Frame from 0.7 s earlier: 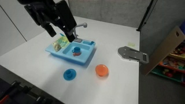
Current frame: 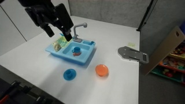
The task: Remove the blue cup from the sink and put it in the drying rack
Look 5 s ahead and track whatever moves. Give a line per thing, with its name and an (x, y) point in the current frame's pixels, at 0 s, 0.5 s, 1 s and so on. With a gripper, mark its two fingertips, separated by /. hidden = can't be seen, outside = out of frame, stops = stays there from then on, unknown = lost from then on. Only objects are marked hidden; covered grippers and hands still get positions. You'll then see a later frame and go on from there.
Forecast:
blue cup: (77, 50) (77, 50) (77, 50) (77, 50) (77, 50) (77, 50) (77, 50) (77, 50) (77, 50) (75, 47) (73, 42)
gripper: (70, 41)/(53, 37) (68, 35)/(54, 33) (68, 33)/(56, 30) (71, 35)/(62, 32) (75, 41)/(67, 37) (76, 44)/(69, 41) (78, 46)/(71, 43) (78, 48)/(71, 45) (77, 50)/(73, 48) (76, 48)/(75, 48) (75, 43)/(75, 43)

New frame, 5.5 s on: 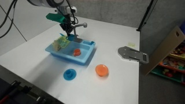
blue cup: (71, 38) (65, 38) (64, 38) (64, 39) (63, 40) (63, 41) (63, 42) (64, 43) stops
gripper: (69, 36)/(69, 36) (63, 36)/(63, 36) (63, 36)/(62, 36) (63, 38)/(63, 38) (62, 39)/(62, 39) (61, 39)/(61, 39) (62, 41)/(60, 40) (65, 39)/(58, 38) (66, 34)/(58, 32) (63, 30)/(54, 28) (58, 25)/(48, 23)

